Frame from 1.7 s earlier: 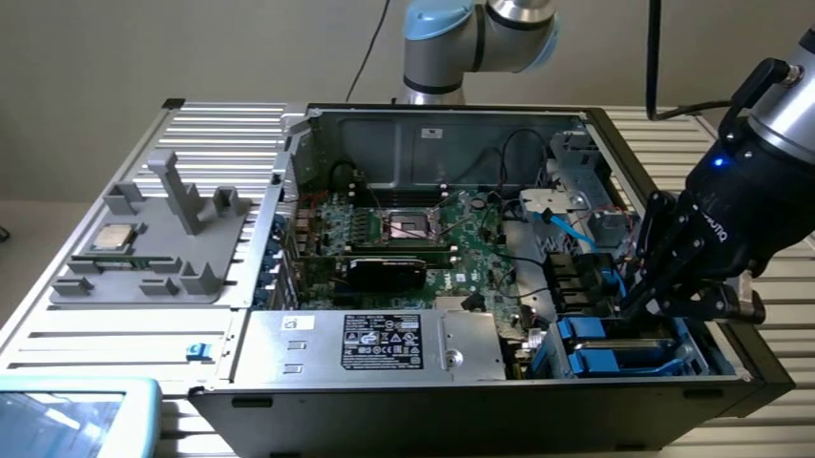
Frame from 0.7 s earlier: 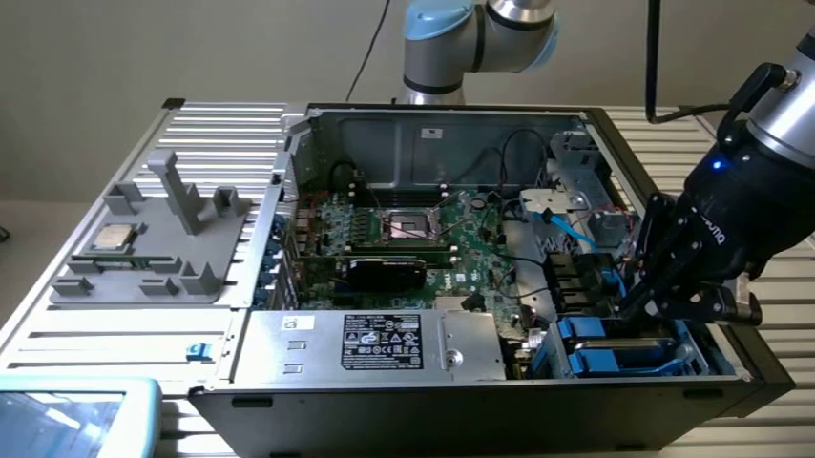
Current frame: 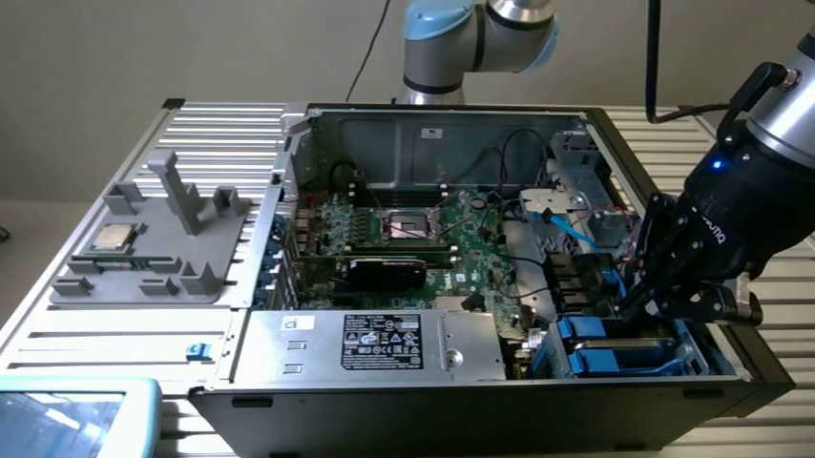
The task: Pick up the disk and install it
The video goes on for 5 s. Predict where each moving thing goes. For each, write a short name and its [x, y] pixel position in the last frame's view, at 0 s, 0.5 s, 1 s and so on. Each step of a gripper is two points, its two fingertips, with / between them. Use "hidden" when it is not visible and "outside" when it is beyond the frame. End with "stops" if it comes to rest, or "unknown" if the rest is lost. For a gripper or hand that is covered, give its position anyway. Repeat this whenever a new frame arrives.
gripper: [634, 321]/[632, 315] [634, 321]/[632, 315] [635, 321]/[633, 316] [635, 322]/[633, 316] [635, 323]/[633, 317] [635, 323]/[633, 317] [635, 323]/[633, 317] [635, 323]/[633, 316] [638, 329]/[631, 309] [639, 330]/[629, 305] [645, 322]/[634, 296]

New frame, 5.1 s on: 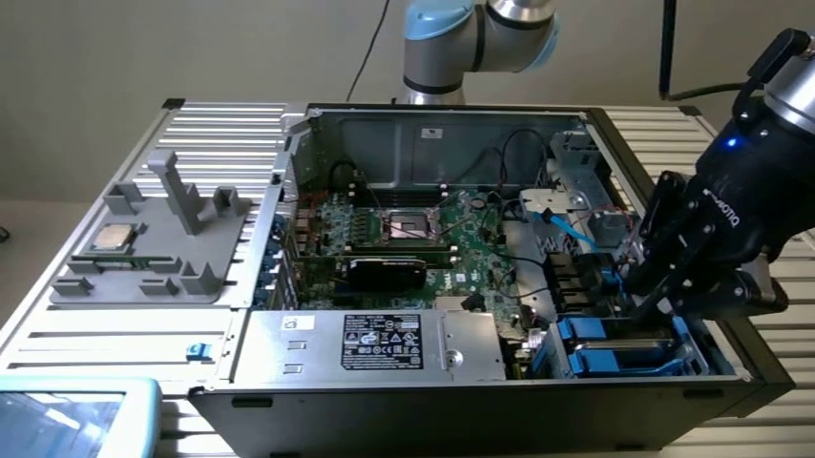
gripper: [647, 319]/[636, 293] [659, 305]/[646, 279] [670, 292]/[657, 266] [672, 291]/[658, 264] [673, 290]/[659, 263] [673, 289]/[659, 262] [674, 288]/[660, 261] [674, 288]/[660, 261] [660, 289]/[647, 262] [663, 292]/[650, 265] [678, 296]/[664, 269]

